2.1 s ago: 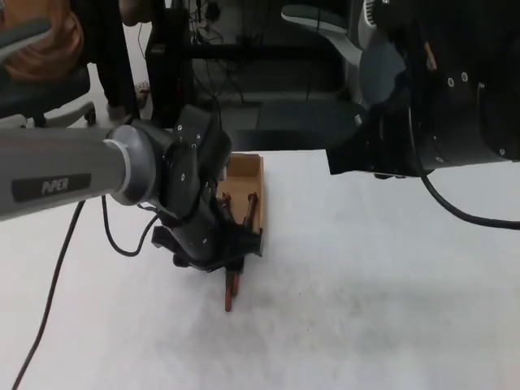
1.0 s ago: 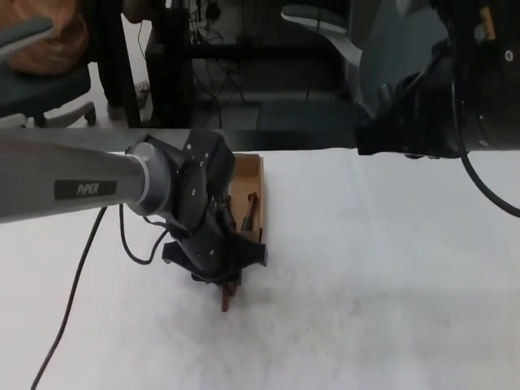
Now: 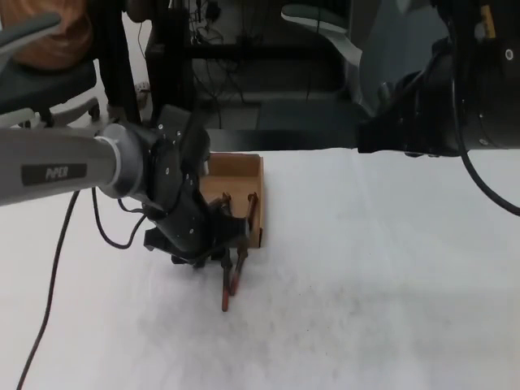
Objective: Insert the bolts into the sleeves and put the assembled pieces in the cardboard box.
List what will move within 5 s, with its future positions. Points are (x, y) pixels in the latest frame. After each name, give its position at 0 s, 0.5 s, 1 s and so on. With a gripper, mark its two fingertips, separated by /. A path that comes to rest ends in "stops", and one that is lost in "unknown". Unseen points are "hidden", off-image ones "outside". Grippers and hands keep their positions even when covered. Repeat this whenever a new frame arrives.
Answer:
reddish-brown bolt: (226, 286) (223, 285) (220, 277) (214, 258) (208, 239) (211, 229) (220, 226) (222, 228) (222, 230) hidden hidden
black sleeve: (388, 96) (388, 97) (369, 131) (323, 213) (277, 295) (252, 316) (241, 296) (238, 286) (238, 280) hidden hidden
left gripper: (195, 257)/(226, 259) (205, 263)/(226, 263) (208, 253)/(223, 254) (201, 220)/(217, 225) (195, 186)/(211, 195) (196, 169)/(214, 182) (204, 163)/(222, 179) (206, 163)/(224, 180) (208, 167)/(227, 187) (212, 182)/(236, 213) (217, 196)/(245, 239)
right gripper: (382, 108)/(399, 93) (382, 110)/(399, 94) (364, 144)/(380, 128) (319, 227)/(333, 210) (274, 310)/(285, 292) (249, 332)/(260, 314) (236, 313)/(248, 295) (233, 304)/(246, 286) (232, 298)/(247, 280) (233, 297)/(248, 278) (233, 296)/(250, 276)

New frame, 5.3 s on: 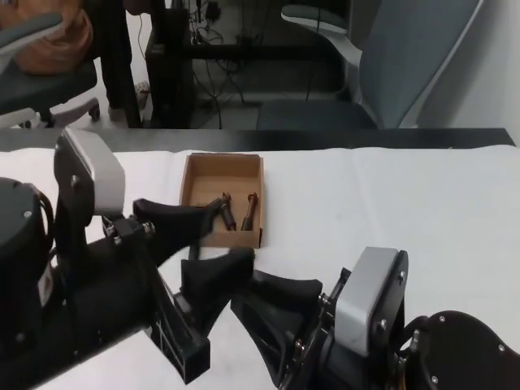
black sleeve: (194, 253) (194, 253) (194, 253) (194, 253) (194, 253) hidden (194, 253) hidden hidden hidden (88, 173)
left gripper: (219, 205)/(251, 254) (180, 225)/(201, 258) (140, 246)/(152, 262) (128, 274)/(144, 286) (135, 307)/(164, 323) (168, 232)/(196, 245) (180, 249)/(213, 252) (182, 252)/(208, 254) (184, 255)/(203, 257) (145, 225)/(162, 230) (78, 173)/(97, 183)
right gripper: (234, 295)/(251, 275) (234, 258)/(250, 247) (233, 221)/(248, 219) (230, 202)/(251, 203) (223, 196)/(258, 195) (277, 179)/(318, 166) (299, 130)/(344, 122) (300, 149)/(347, 139) (302, 169)/(349, 157) (282, 215)/(322, 210) (247, 279)/(277, 286)

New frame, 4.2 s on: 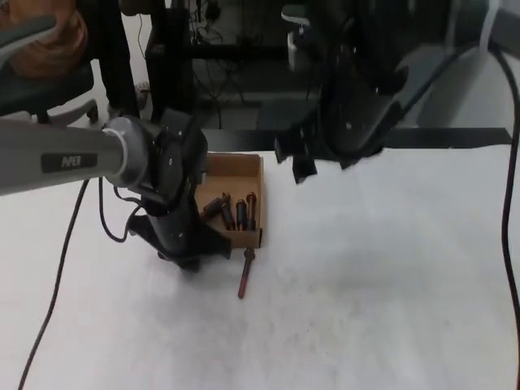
reddish-brown bolt: (245, 273) (245, 273) (245, 273) (247, 273) (247, 257) (244, 205) (240, 164) (226, 194) (224, 184) (219, 192) hidden
black sleeve: hidden hidden (78, 168) (80, 174) (94, 189) (141, 226) (204, 259) (216, 242) (217, 236) (215, 235) hidden
left gripper: (185, 257)/(201, 258) (118, 204)/(136, 211) (67, 171)/(89, 179) (69, 177)/(91, 185) (84, 194)/(105, 201) (133, 230)/(150, 239) (198, 261)/(213, 274) (210, 245)/(226, 259) (209, 239)/(226, 252) (207, 237)/(225, 250) (203, 227)/(222, 238)
right gripper: (302, 176)/(349, 164) (268, 240)/(304, 240) (234, 247)/(268, 251) (241, 254)/(262, 256) (244, 240)/(256, 241) (238, 183)/(252, 182) (232, 141)/(248, 131) (217, 162)/(235, 146) (211, 146)/(231, 133) (206, 154)/(226, 139) (224, 144)/(247, 127)

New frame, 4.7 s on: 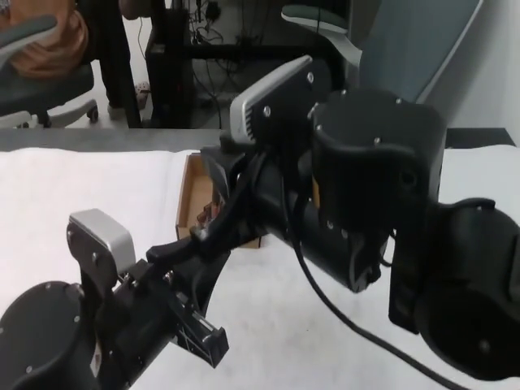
reddish-brown bolt: (217, 195) hidden hidden hidden hidden (202, 194) (210, 202) stops
black sleeve: (214, 235) hidden hidden hidden hidden (203, 193) (210, 202) stops
left gripper: (206, 236)/(225, 249) (201, 220)/(219, 230) (197, 204)/(214, 210) (193, 188)/(208, 191) (191, 214)/(217, 223) (183, 134)/(221, 141) (85, 93)/(130, 97) (64, 145)/(97, 149) (43, 197)/(63, 201) (29, 246)/(40, 250) (47, 279)/(56, 283)
right gripper: (204, 157)/(224, 141) (237, 135)/(262, 117) (270, 113)/(300, 93) (303, 91)/(338, 69) (320, 138)/(357, 110) (357, 152)/(380, 134) outside outside outside outside outside

